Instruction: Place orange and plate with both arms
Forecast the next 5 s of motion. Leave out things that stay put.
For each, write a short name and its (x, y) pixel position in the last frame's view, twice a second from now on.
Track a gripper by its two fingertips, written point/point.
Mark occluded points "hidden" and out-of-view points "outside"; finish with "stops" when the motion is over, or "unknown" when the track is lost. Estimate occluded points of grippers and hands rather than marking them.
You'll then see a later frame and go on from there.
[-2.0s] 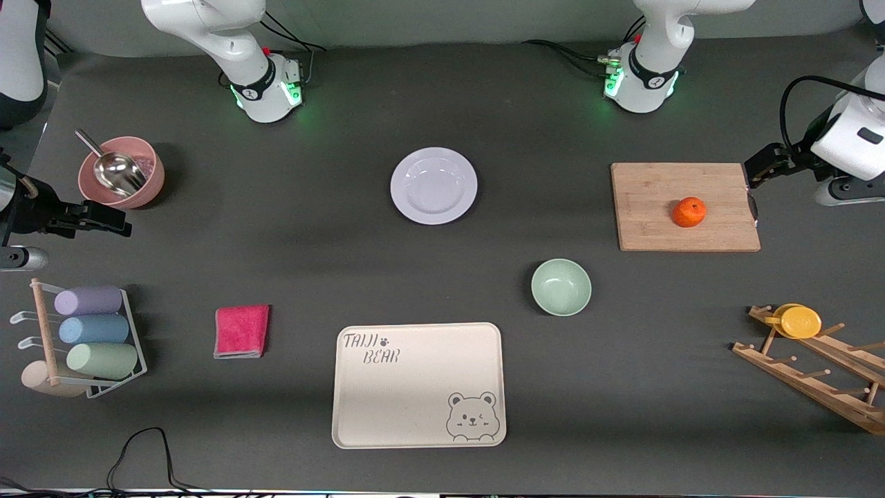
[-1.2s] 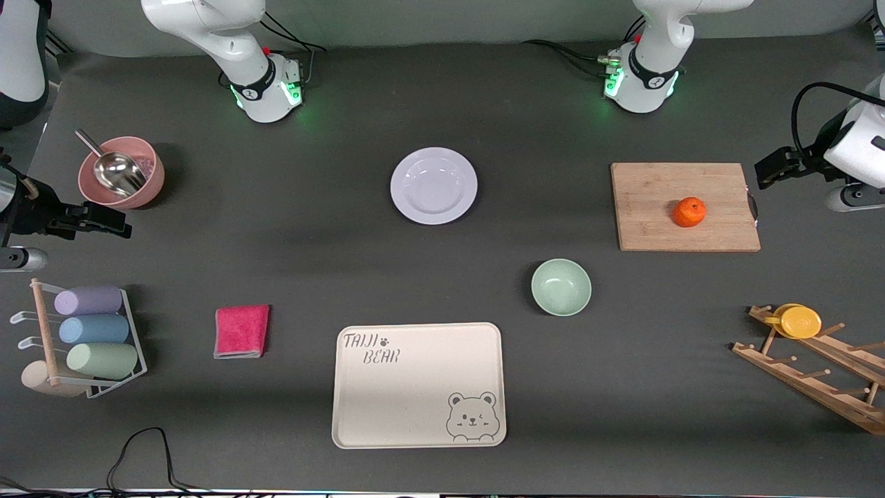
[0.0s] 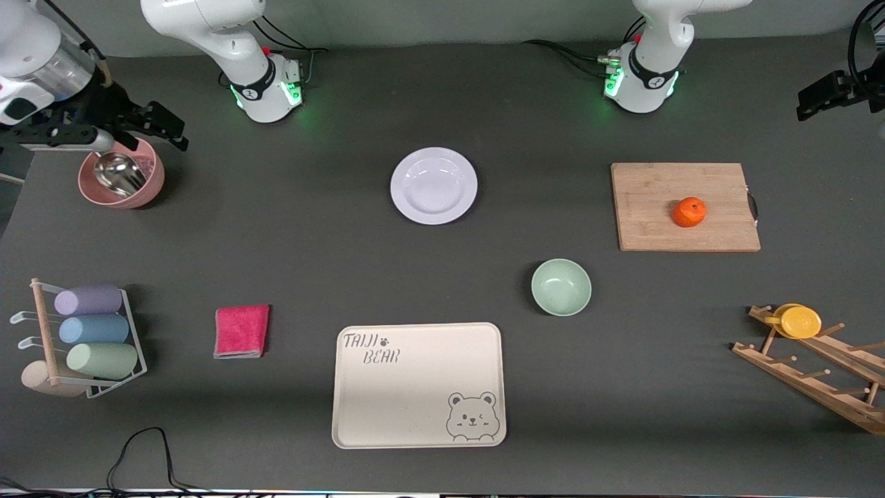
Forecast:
orange: (690, 212) (690, 212) (690, 212) (690, 212) (690, 212) (688, 213) (687, 213) (698, 206) (723, 192) (702, 177) (592, 180)
robot's left gripper: (802, 115)/(870, 107) (770, 108)/(829, 100) (718, 155)/(765, 150) (687, 196)/(728, 192) (677, 209)/(713, 205) (668, 214)/(703, 210) (671, 215)/(697, 212) (673, 215)/(698, 212) (706, 193)/(738, 190) (697, 174)/(734, 170) (537, 183)/(569, 174)
robot's right gripper: (138, 147)/(184, 148) (160, 142)/(205, 141) (206, 149)/(242, 136) (274, 167)/(294, 150) (314, 182)/(323, 164) (332, 190)/(338, 176) (336, 190)/(341, 176) (341, 188)/(344, 180) stops

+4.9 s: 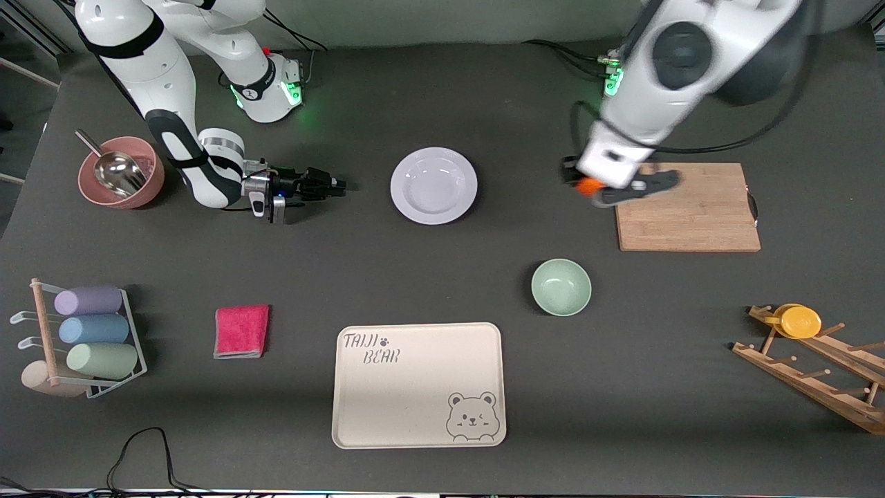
orange: (592, 180) hidden (433, 188) (431, 183) (429, 185) (428, 185) (427, 185) (430, 185) (433, 184) (435, 184) (433, 193)
robot's left gripper: (572, 182)/(605, 173) (449, 186)/(477, 177) (424, 197)/(448, 188) (417, 185)/(440, 177) (412, 188)/(444, 177) (432, 194)/(467, 181) (563, 206)/(610, 196) (689, 205)/(741, 197) (727, 198)/(779, 188) (736, 197)/(789, 188) (744, 197)/(799, 188)
robot's right gripper: (343, 192)/(346, 185) (343, 191)/(346, 185) (344, 192)/(346, 185) (345, 191)/(347, 184) (345, 191)/(347, 184) (352, 196)/(355, 189) (386, 196)/(388, 189) (399, 198)/(402, 191) (404, 197)/(406, 191) (406, 195)/(407, 193) (404, 202)/(404, 201)

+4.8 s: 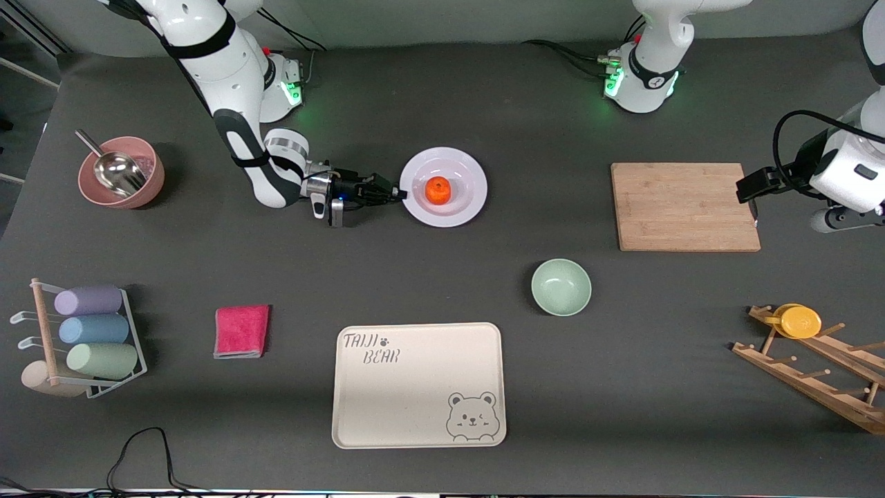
orange: (438, 191) (424, 196) (411, 220) (409, 296) (408, 353) (408, 365) stops
pale lavender plate: (444, 187) (430, 191) (418, 217) (417, 294) (416, 350) (415, 361) stops
robot's right gripper: (407, 197)/(407, 196) (391, 203)/(391, 202) (374, 223)/(374, 222) (371, 307)/(371, 306) (366, 367)/(366, 367) (371, 369)/(371, 369) (371, 370)/(371, 370) (364, 369)/(368, 365) (322, 367)/(334, 364) (232, 323)/(258, 309) (128, 256)/(169, 244)

